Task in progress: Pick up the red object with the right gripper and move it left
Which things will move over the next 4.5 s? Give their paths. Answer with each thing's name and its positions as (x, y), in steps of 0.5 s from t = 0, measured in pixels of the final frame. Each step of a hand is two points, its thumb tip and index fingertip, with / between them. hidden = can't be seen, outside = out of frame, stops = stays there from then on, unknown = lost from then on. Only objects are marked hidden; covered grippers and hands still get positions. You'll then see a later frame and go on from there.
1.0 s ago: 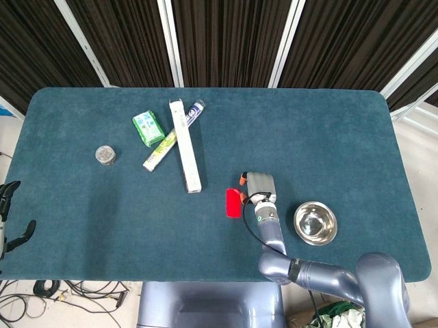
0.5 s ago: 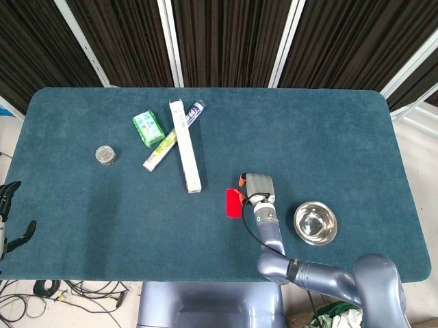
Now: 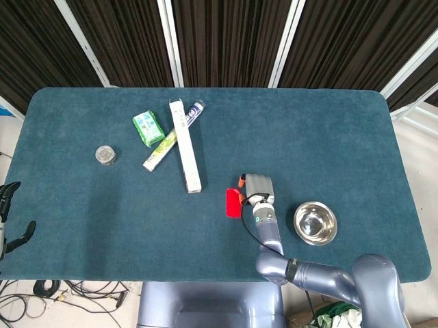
flat red card: (233, 203) (233, 203) (233, 203) (233, 203) (233, 203) (233, 203) (233, 203) (232, 204) (218, 200) (210, 187)
right hand: (240, 195)/(240, 187) (242, 194)/(241, 186) (238, 195)/(238, 188) (236, 195)/(236, 189) (235, 194)/(235, 190) (235, 193)/(235, 191) (233, 193)/(233, 191) (223, 199)/(223, 197) (217, 196)/(217, 194) (215, 182)/(215, 180)

